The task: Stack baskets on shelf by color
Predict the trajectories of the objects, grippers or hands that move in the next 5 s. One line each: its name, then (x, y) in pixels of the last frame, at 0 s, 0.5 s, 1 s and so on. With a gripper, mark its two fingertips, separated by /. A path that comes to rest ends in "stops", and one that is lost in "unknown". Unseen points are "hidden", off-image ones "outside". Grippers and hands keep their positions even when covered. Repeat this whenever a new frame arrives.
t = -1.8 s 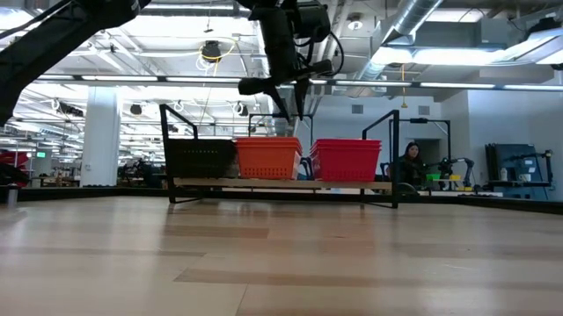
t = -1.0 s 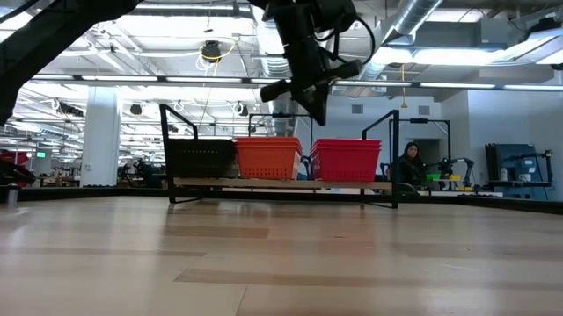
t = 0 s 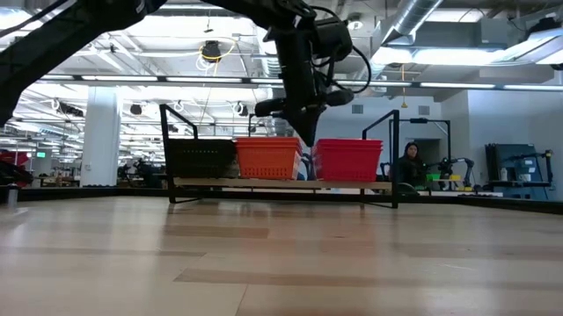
stack of orange baskets: (268, 158) (268, 158) (268, 158) (268, 158) (279, 158) (285, 158) stops
left gripper: (309, 147)/(312, 146) (313, 146)/(317, 145) (289, 135)/(292, 134) (286, 142)/(289, 141) (301, 147)/(304, 146) (302, 139)/(305, 138) (267, 131)/(270, 131) (262, 109)/(266, 109) (203, 120)/(207, 120) (215, 133)/(218, 133) (220, 146)/(223, 146)

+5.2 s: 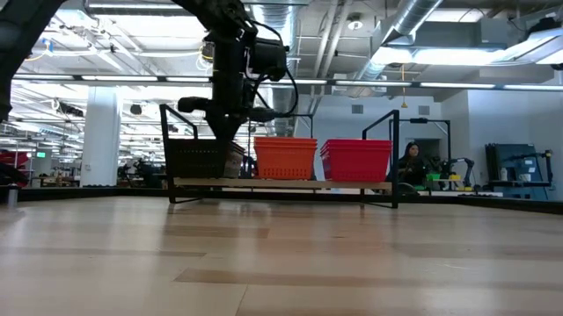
left gripper: (222, 151)/(225, 151) (237, 153)/(240, 153) (239, 151)/(242, 151) (240, 150)/(244, 150) (242, 147)/(246, 147) (243, 137)/(246, 137) (240, 137)/(243, 136) (237, 149)/(239, 148) (241, 147)/(243, 146) (239, 133)/(241, 133) (229, 149)/(232, 149)

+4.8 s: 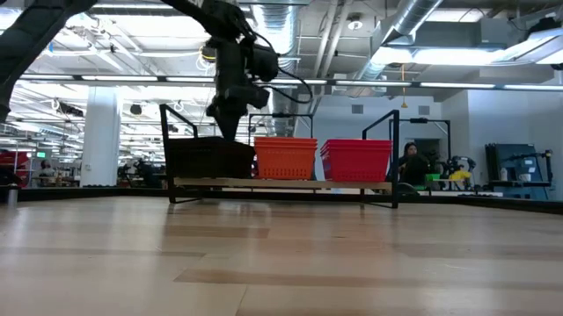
left gripper: (229, 146)/(231, 146) (230, 154)/(232, 154) (219, 154)/(222, 154) (208, 153)/(211, 153) (204, 151)/(207, 152) (228, 147)/(231, 147) (240, 107)/(244, 107) (228, 120)/(232, 120) (228, 134)/(232, 134) (220, 147)/(224, 147) (215, 150)/(220, 150)

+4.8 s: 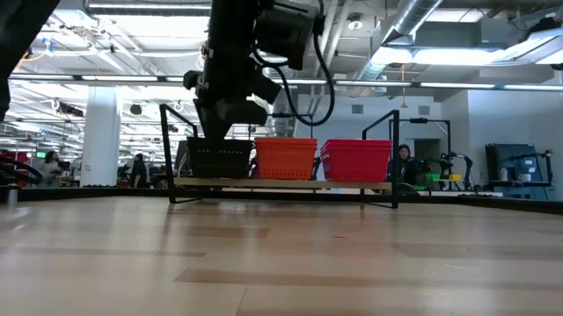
left gripper: (212, 154)/(216, 154) (220, 143)/(224, 143) (228, 133)/(232, 133) (233, 131)/(237, 131) (233, 141)/(237, 141) (233, 151)/(237, 151) (242, 123)/(246, 123) (244, 110)/(248, 110) (223, 150)/(227, 150) (233, 152)/(236, 152) (244, 120)/(248, 119)

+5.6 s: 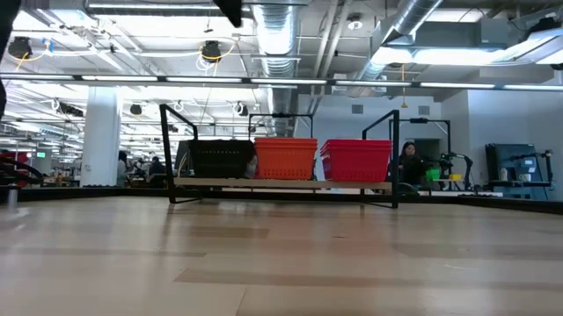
left gripper: (236, 27)/(240, 26) (179, 61)/(184, 57) (158, 76)/(162, 71) (160, 79)/(163, 74) (162, 82)/(165, 76) (162, 107)/(165, 102) (155, 112)/(157, 107) (156, 114)/(159, 109) (157, 116)/(160, 111) (158, 118)/(161, 113) (159, 111)/(161, 106)
right gripper: outside outside outside outside (442, 56)/(442, 52) (441, 61)/(442, 56) (436, 66)/(438, 61) (438, 63)/(440, 58) (440, 61)/(441, 55) (442, 58)/(442, 53) (416, 86)/(418, 83)

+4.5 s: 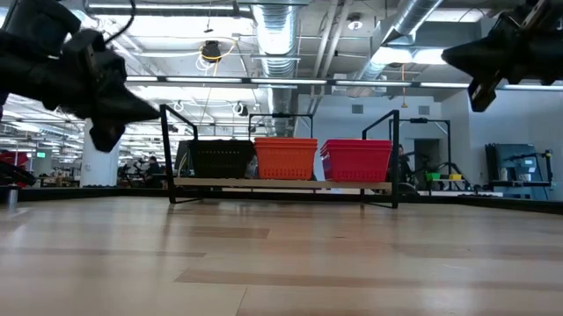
left gripper: (158, 118)/(161, 113) (159, 111)/(161, 106) (159, 104)/(161, 98) (159, 99)/(161, 94) (157, 99)/(159, 94) (157, 99)/(158, 94) (157, 99)/(158, 94) (146, 66)/(148, 60) (139, 63)/(141, 56) (136, 63)/(138, 57) (139, 67)/(141, 61)
right gripper: (442, 58)/(442, 53) (416, 86)/(418, 83) (390, 114)/(393, 114) (365, 146)/(369, 148) (358, 161)/(362, 162) (347, 158)/(352, 160) (343, 156)/(347, 158) (348, 48)/(353, 51) (404, 47)/(407, 44) (445, 45)/(446, 40) (458, 48)/(459, 42)

